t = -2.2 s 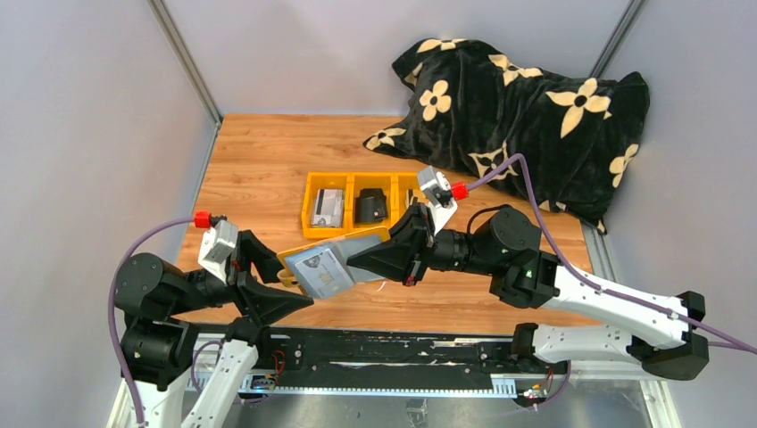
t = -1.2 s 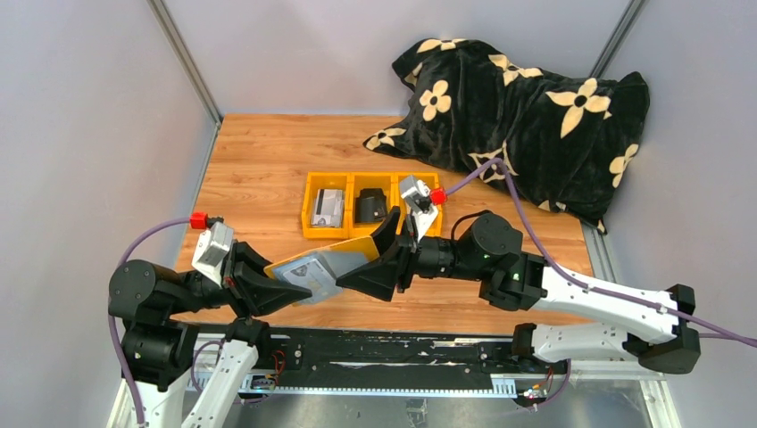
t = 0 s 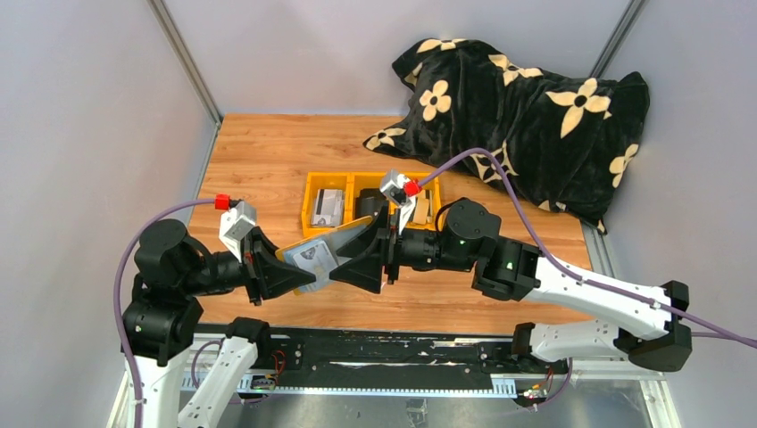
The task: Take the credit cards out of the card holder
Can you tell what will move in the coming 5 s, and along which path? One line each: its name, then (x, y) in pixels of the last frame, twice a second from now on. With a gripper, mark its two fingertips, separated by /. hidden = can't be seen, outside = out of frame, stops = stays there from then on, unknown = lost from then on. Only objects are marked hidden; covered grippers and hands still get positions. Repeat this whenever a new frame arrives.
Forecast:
robot's left gripper: (316, 273)/(316, 275) (315, 275)/(315, 278) (317, 281)/(317, 285) (316, 284)/(315, 287) (316, 280)/(316, 282) (315, 287)/(314, 295) stops
robot's right gripper: (330, 271)/(336, 252) (328, 260)/(328, 260) (334, 264)/(334, 264) (345, 266)/(345, 266) (334, 277)/(334, 272) (337, 274)/(337, 274) (339, 276)/(339, 275) (335, 277)/(335, 277) (340, 273)/(340, 273) stops

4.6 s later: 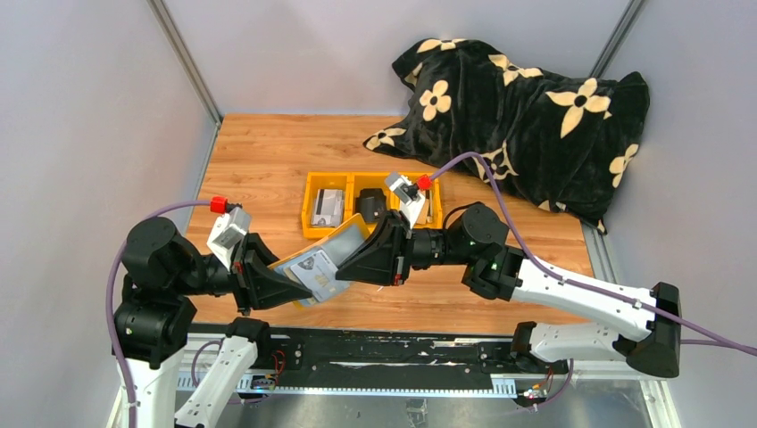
silver credit card: (316, 274) (319, 274) (326, 272) (326, 265) (333, 264) (371, 245) (414, 222) (410, 221) (372, 215) (331, 208) (327, 208)
robot's left gripper: (313, 288)/(313, 291) (313, 288)/(313, 292) (312, 289)/(312, 293) (312, 282)/(312, 285) (312, 284)/(312, 287) (313, 280)/(313, 283) (312, 272)/(313, 275) (311, 275)/(312, 278) (310, 282)/(310, 285) (309, 290)/(309, 293) (309, 292)/(309, 295)
robot's right gripper: (335, 273)/(335, 271) (338, 271)/(338, 271) (343, 270)/(343, 270) (336, 274)/(334, 266) (335, 265)/(335, 265) (375, 239)/(375, 239) (419, 216)/(419, 216) (416, 220)/(416, 220) (342, 198)/(342, 198) (323, 198)/(323, 198) (307, 188)/(327, 194)

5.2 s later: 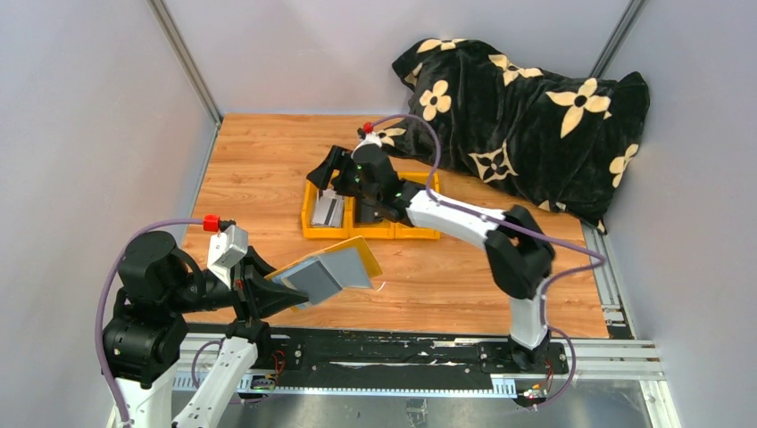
yellow card holder with grey sleeves: (326, 272) (329, 264) (328, 267) (326, 265) (325, 265) (348, 269) (378, 281) stops
robot's left gripper: (309, 292)/(309, 295) (313, 283)/(313, 286) (313, 281)/(313, 284) (312, 280)/(313, 283) (309, 274)/(311, 279) (302, 263)/(313, 288) (288, 247)/(311, 275) (262, 229)/(294, 252) (256, 210)/(290, 230) (263, 204)/(295, 216) (271, 211)/(302, 217)
robot's right gripper: (309, 176)/(330, 181) (344, 201)/(354, 191) (360, 252)/(362, 230) (356, 283)/(353, 253) (345, 257)/(346, 256) (361, 257)/(361, 257) (394, 279)/(394, 279) (365, 289)/(377, 280) (371, 255)/(399, 239) (492, 220)/(526, 227) (529, 232)/(559, 246)

